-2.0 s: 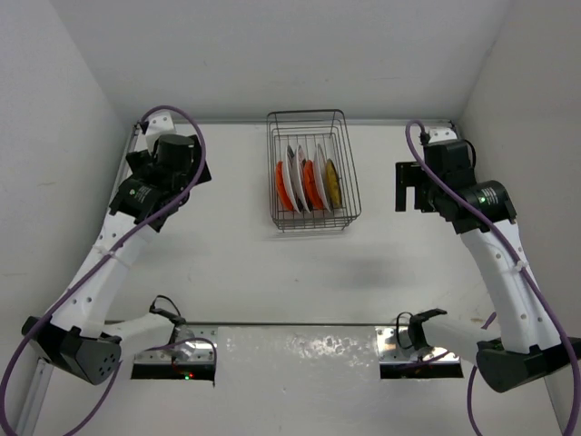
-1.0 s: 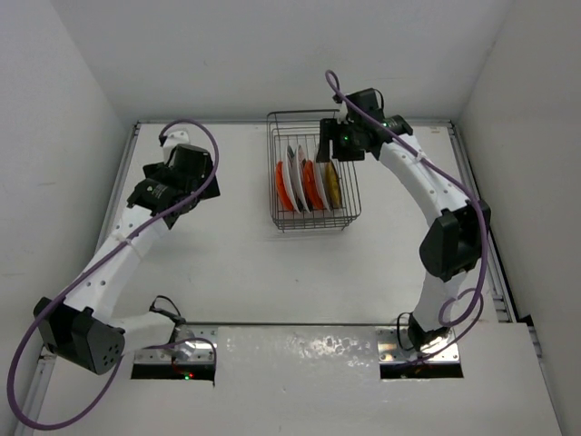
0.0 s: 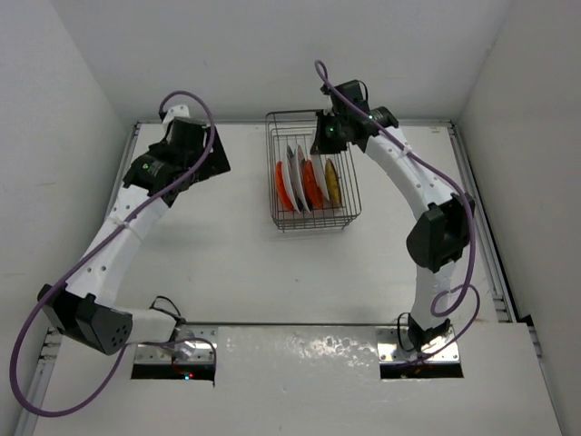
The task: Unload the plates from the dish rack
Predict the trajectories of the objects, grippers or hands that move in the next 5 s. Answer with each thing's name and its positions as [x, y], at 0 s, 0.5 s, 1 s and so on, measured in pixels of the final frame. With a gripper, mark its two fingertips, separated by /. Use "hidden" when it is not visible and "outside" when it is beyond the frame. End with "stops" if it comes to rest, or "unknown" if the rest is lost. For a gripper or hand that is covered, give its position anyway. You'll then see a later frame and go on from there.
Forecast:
white plate with red characters: [320, 166] [304, 154] [289, 155] [264, 153] [216, 183] [217, 205] [216, 208] stops
white plate with green rim: [302, 179] [302, 179] [302, 179] hidden [302, 179] [302, 179] [302, 178] [303, 173] [308, 131] hidden hidden
robot's left gripper: [184, 174]/[221, 162] [254, 142]/[274, 116] [264, 169]/[282, 143] [251, 163]/[252, 161] [182, 180]/[183, 178] [189, 226]/[199, 211] [169, 240]/[190, 214] [163, 175]/[188, 150] [192, 143]/[211, 118] [224, 143]/[234, 116] [232, 175]/[247, 150]
robot's right gripper: [312, 152]/[313, 152] [306, 156]/[307, 156] [296, 175]/[297, 175] [265, 203]/[278, 166] [294, 150]/[324, 135] [299, 165]/[317, 163] [297, 172]/[304, 172] [297, 166]/[298, 166] [304, 125]/[304, 125] [285, 192]/[285, 191] [262, 190]/[262, 190]

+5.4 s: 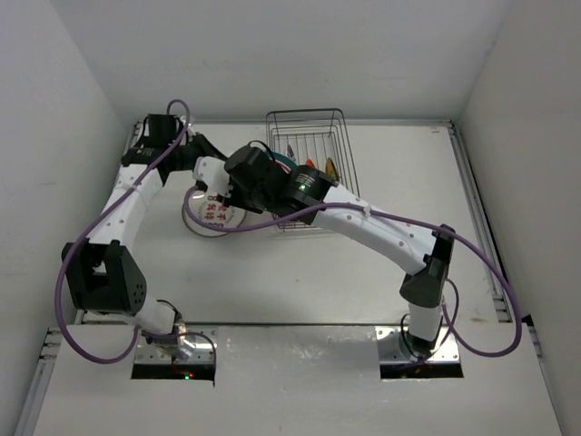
white plate with green rim: [258, 173] [200, 172] [201, 198] [209, 209] stops
white plate with green rim: [291, 179] [291, 179] [291, 179] [291, 179] [291, 179] [291, 171] [280, 146] [274, 167] [263, 173] [239, 187] [212, 203]
robot's left gripper: [237, 168]/[238, 167] [171, 173]/[172, 171] [178, 208]/[179, 205] [183, 234]/[203, 210] [166, 227]/[191, 205] [189, 182]/[210, 158] [205, 140]/[216, 112] [224, 164]/[239, 135] [234, 166]/[235, 164] [177, 188]/[178, 187] [173, 216]/[189, 192]
robot's right gripper: [245, 195]/[249, 184] [262, 157]/[296, 132] [279, 161]/[315, 150] [276, 169]/[309, 165] [282, 177]/[291, 176] [284, 174]/[285, 174] [275, 145]/[276, 145] [277, 197]/[278, 196] [262, 193]/[263, 189] [307, 187]/[339, 165] [338, 184]/[373, 176]

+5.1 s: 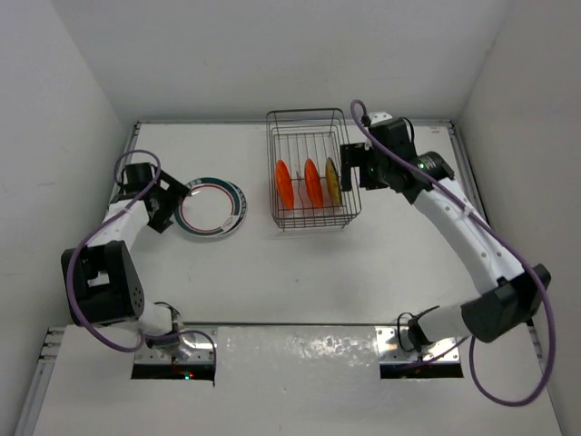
yellow patterned plate: [333, 183] [333, 183] [331, 181] [340, 154] [393, 165] [405, 198] [393, 197] stops
orange plate: [313, 183] [313, 183] [312, 182] [312, 182] [312, 182] [312, 182] [312, 182] [312, 182] [311, 181] [340, 135] [381, 168]
robot's left gripper: [172, 221]/[190, 195] [170, 224]/[196, 202] [184, 214]/[213, 197] [188, 212]/[217, 197] [199, 177]/[229, 163] [195, 178]/[226, 165] [190, 194]/[222, 182] [188, 200]/[220, 189] [188, 202]/[220, 191] [188, 202]/[220, 191] [184, 184]/[217, 172]
robot's right gripper: [341, 182]/[376, 177] [328, 191]/[346, 191] [328, 186]/[330, 186] [327, 165]/[328, 165] [383, 160]/[384, 160] [378, 191]/[401, 192] [297, 146]/[317, 147] [301, 167]/[310, 167] [302, 172]/[302, 172] [328, 121]/[329, 121] [390, 153]/[390, 154]

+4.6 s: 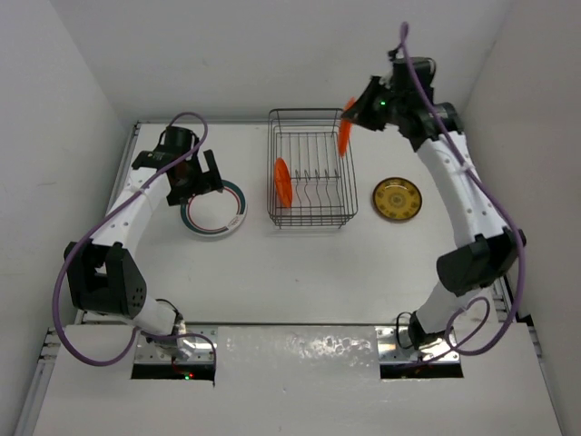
orange plate: [346, 126] [387, 176] [398, 194] [398, 196] [398, 198] [398, 198] [398, 198] [398, 198] [398, 198] hidden hidden
orange plate: [283, 183] [283, 183] [283, 183] [283, 183] [283, 183] [304, 159] [332, 128] [382, 170] [395, 196] stops
robot's left gripper: [188, 201]/[220, 190] [184, 184]/[217, 172] [180, 190]/[214, 179] [171, 188]/[204, 175] [167, 199]/[201, 186] [168, 199]/[202, 188] [170, 197]/[204, 187] [169, 197]/[204, 187] [168, 197]/[202, 187] [150, 181]/[185, 167] [125, 203]/[159, 181]
robot's right gripper: [344, 116]/[344, 117] [390, 161]/[391, 161] [376, 168]/[400, 173] [273, 155]/[305, 154] [276, 176]/[285, 175] [273, 180]/[273, 180] [287, 124]/[288, 125] [374, 156]/[375, 156] [369, 183]/[400, 179] [390, 156]/[428, 157] [408, 206]/[448, 207]

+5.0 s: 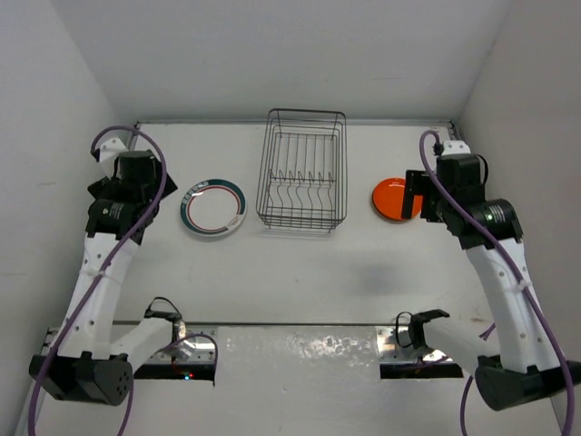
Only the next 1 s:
robot's right gripper: [408, 206]/[448, 207] [409, 218]/[449, 219] [414, 217]/[455, 218]

